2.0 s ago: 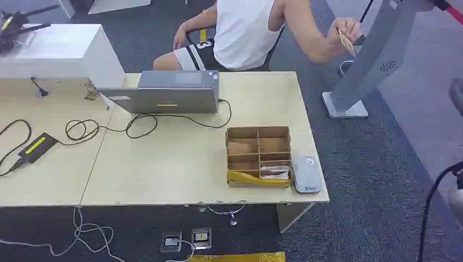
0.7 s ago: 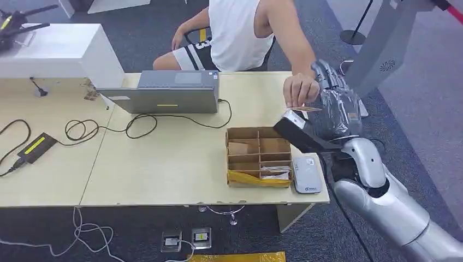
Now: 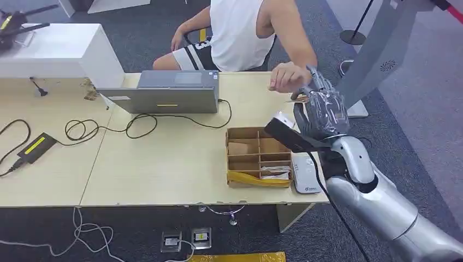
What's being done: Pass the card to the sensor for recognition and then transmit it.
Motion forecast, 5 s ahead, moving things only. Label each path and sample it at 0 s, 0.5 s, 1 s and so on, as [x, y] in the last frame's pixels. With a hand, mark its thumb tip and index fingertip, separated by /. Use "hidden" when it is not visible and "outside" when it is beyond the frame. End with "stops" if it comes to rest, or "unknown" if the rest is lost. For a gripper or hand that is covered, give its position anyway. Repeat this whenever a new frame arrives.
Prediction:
orange printed card: [302, 100] [304, 103] [334, 137] [342, 161] [334, 168] [324, 166] [314, 165] [315, 165] [315, 168] [311, 170] [316, 157]
robot hand: [297, 104]/[293, 98] [299, 106]/[294, 101] [329, 140]/[330, 133] [338, 164]/[342, 156] [329, 170]/[332, 162] [319, 169]/[320, 161] [309, 167]/[308, 159] [311, 169]/[310, 161] [312, 171]/[313, 165] [308, 173]/[308, 167] [311, 161]/[312, 153]
human hand on the right: [278, 87]/[271, 89] [270, 106]/[255, 114] [258, 102]/[247, 107] [246, 98]/[237, 100] [241, 97]/[234, 98] [241, 97]/[234, 99] [241, 98]/[234, 100] [241, 99]/[234, 102] [241, 100]/[234, 105] [242, 101]/[235, 108] [240, 102]/[232, 105]

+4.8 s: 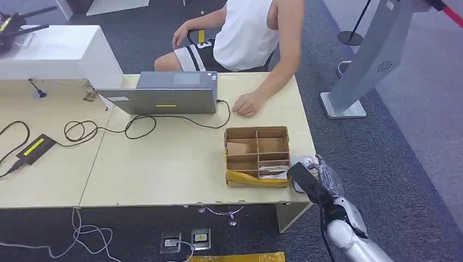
orange printed card: [313, 169] [320, 140] [315, 108] [306, 99] [297, 90] [289, 83] [243, 102] stops
robot hand: [308, 172]/[309, 166] [316, 144]/[316, 135] [310, 113]/[310, 103] [302, 105]/[302, 93] [294, 97]/[294, 82] [288, 94]/[289, 68] [261, 118]/[274, 70] [250, 151]/[270, 99] [260, 170]/[280, 119] [271, 179]/[287, 131] [282, 188]/[293, 143]
human hand on the right: [240, 103]/[233, 110] [241, 99]/[231, 98] [262, 100]/[258, 109] [270, 93]/[266, 100] [277, 86]/[274, 92] [280, 82]/[277, 86] [259, 92]/[258, 97] [257, 96]/[257, 104] [257, 93]/[258, 104] [252, 92]/[253, 101] [247, 91]/[247, 99]

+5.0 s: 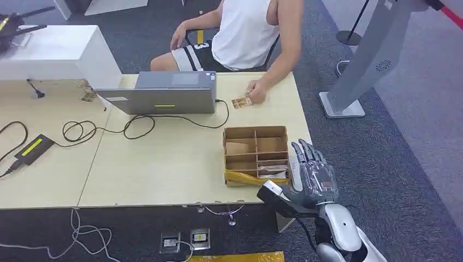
small white packet: [274, 169] [274, 169] [274, 169] [274, 169] [274, 169] [274, 169] [274, 171] [273, 173] [273, 171] [268, 133] [268, 98]
robot hand: [282, 188]/[293, 143] [280, 190]/[289, 145] [271, 192]/[281, 149] [268, 192]/[278, 151] [266, 190]/[275, 150] [266, 184]/[272, 153] [269, 177]/[271, 162] [271, 173]/[270, 166] [272, 170]/[268, 164] [270, 130]/[265, 124] [271, 94]/[266, 89]
human hand on the left: [179, 45]/[171, 50] [170, 48]/[162, 54] [214, 38]/[205, 40] [219, 34]/[214, 38] [212, 15]/[205, 16] [208, 7]/[200, 6] [203, 10]/[198, 13] [198, 7]/[196, 15] [203, 1]/[200, 8] [206, 1]/[201, 6] [208, 1]/[201, 4]
human hand on the right: [247, 91]/[247, 99] [245, 93]/[245, 101] [241, 73]/[239, 78] [234, 69]/[232, 75] [232, 75]/[231, 80] [232, 78]/[232, 83] [234, 78]/[234, 84] [234, 82]/[234, 87] [233, 83]/[234, 88] [240, 79]/[239, 86] [250, 75]/[248, 86]

